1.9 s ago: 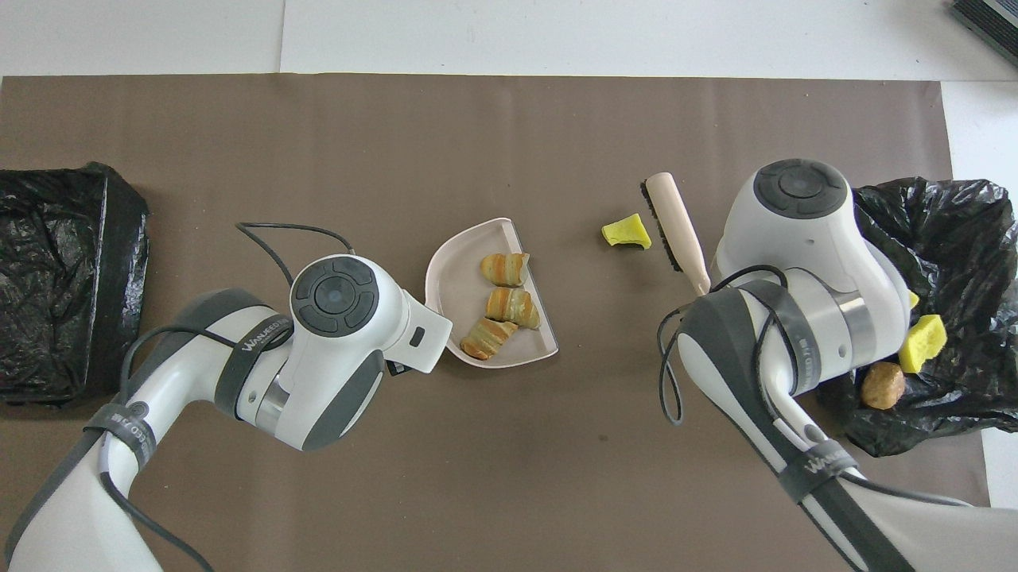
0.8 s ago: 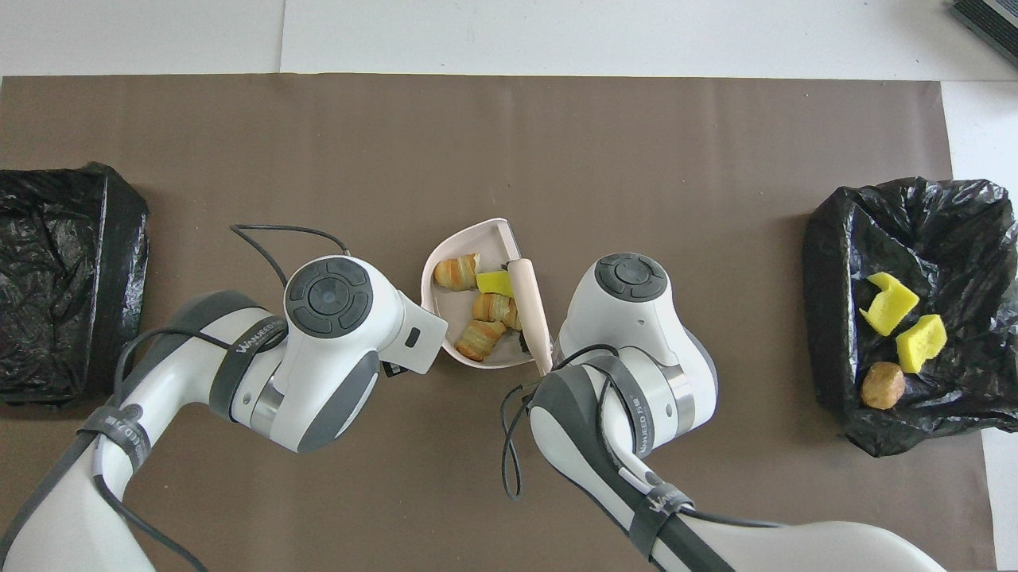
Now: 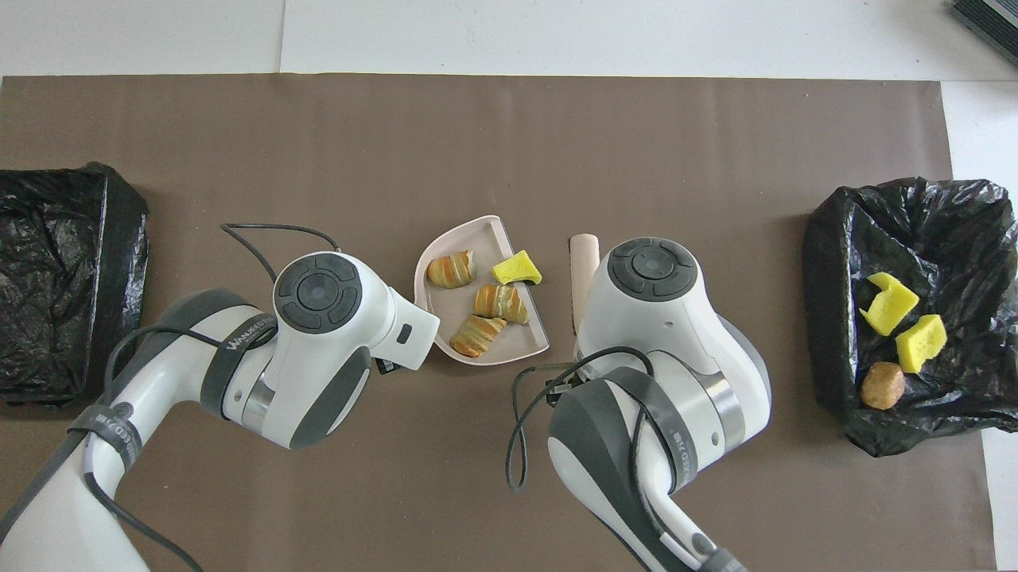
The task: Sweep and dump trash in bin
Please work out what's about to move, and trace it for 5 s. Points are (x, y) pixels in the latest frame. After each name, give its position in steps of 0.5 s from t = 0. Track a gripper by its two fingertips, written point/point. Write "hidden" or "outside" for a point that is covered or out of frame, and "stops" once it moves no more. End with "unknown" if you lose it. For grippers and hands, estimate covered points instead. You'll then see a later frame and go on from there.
beige dustpan: (458, 296) (455, 296) (450, 305) (450, 307) (449, 307) (439, 304) (373, 274) (159, 254) (40, 245) hidden hidden
beige hand brush: (592, 337) (603, 356) (612, 339) (536, 382) (545, 378) (562, 384) (557, 413) (552, 449) (551, 454) (546, 457) (542, 459)
yellow and green sponge piece: (517, 268) (514, 268) (519, 283) (489, 291) (491, 291) (490, 282) (427, 249) (220, 228) (84, 219) (64, 252) (55, 276)
striped toy croissant: (450, 268) (447, 267) (452, 275) (450, 281) (450, 280) (444, 277) (379, 247) (169, 227) (27, 232) (14, 277) (17, 283)
striped toy croissant: (501, 304) (498, 302) (492, 316) (487, 321) (490, 321) (485, 315) (422, 286) (219, 269) (97, 256) hidden hidden
striped toy croissant: (477, 335) (472, 334) (463, 343) (461, 348) (461, 348) (457, 343) (394, 315) (187, 303) (72, 297) hidden hidden
robot's left gripper: (388, 335)/(381, 317) (376, 329)/(372, 309) (373, 329)/(370, 310) (374, 330)/(371, 311) (372, 329)/(370, 310) (360, 323)/(356, 304) (253, 290)/(250, 269) outside outside outside outside
robot's right gripper: (601, 414)/(583, 414) (617, 443)/(599, 446) (605, 404)/(590, 408) (552, 450)/(535, 453) (565, 441)/(549, 445) (583, 452)/(566, 453) (548, 508)/(531, 509) (561, 519)/(544, 519) (557, 524)/(540, 524) (563, 513)/(517, 514) (604, 409)/(541, 410)

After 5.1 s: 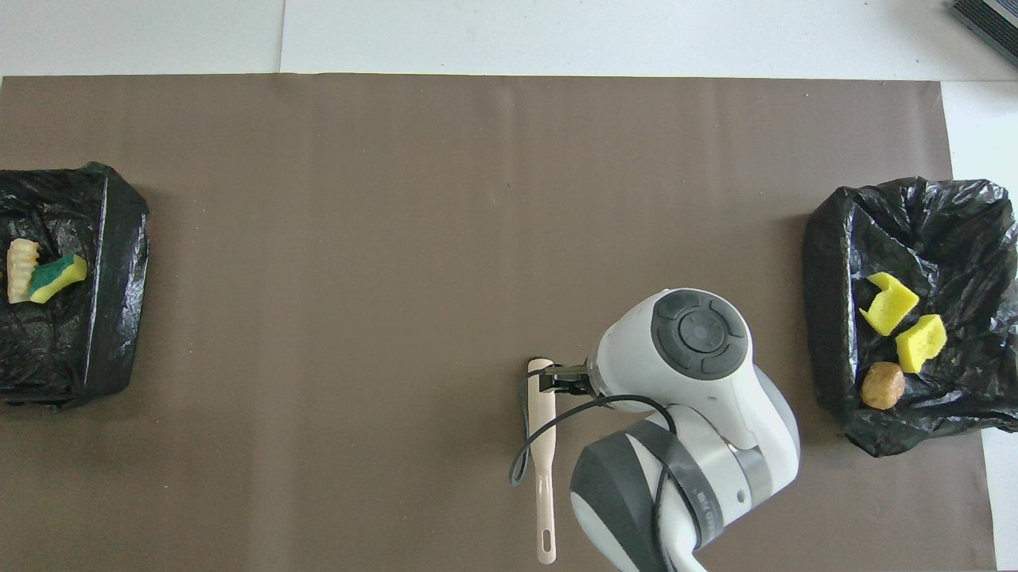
beige dustpan: hidden hidden (3, 289) (72, 229) (190, 207) (357, 196) (389, 198) (521, 203) (536, 216) (536, 223) (536, 224)
robot's left gripper: outside outside outside outside (182, 279)/(162, 265) (353, 273)/(332, 265) (467, 272)/(446, 269) (535, 269)/(514, 269) (546, 275)/(527, 275) (559, 274)/(511, 275) (518, 234)/(454, 230)
robot's right gripper: (621, 389)/(557, 388) (736, 311)/(661, 306) (861, 294)/(775, 278) outside/(944, 289) outside/(960, 308) outside/(955, 308) outside/(956, 308) outside/(940, 310) outside/(949, 309) outside/(963, 311) outside/(959, 297)

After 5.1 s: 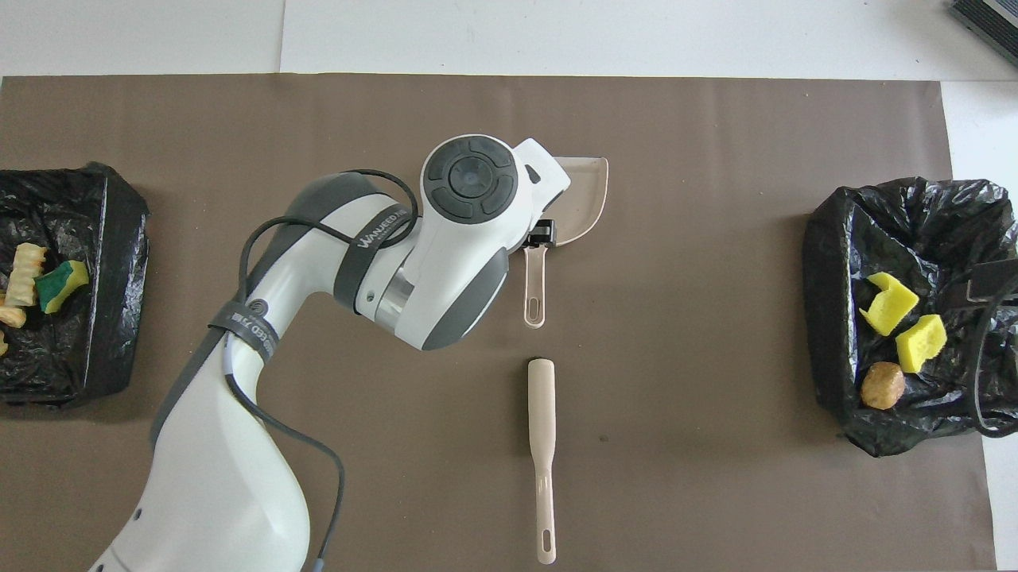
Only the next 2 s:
robot's left gripper: (487, 223)/(421, 217) (277, 217)/(196, 200) (61, 260)/outside (30, 278)/outside (28, 274)/outside

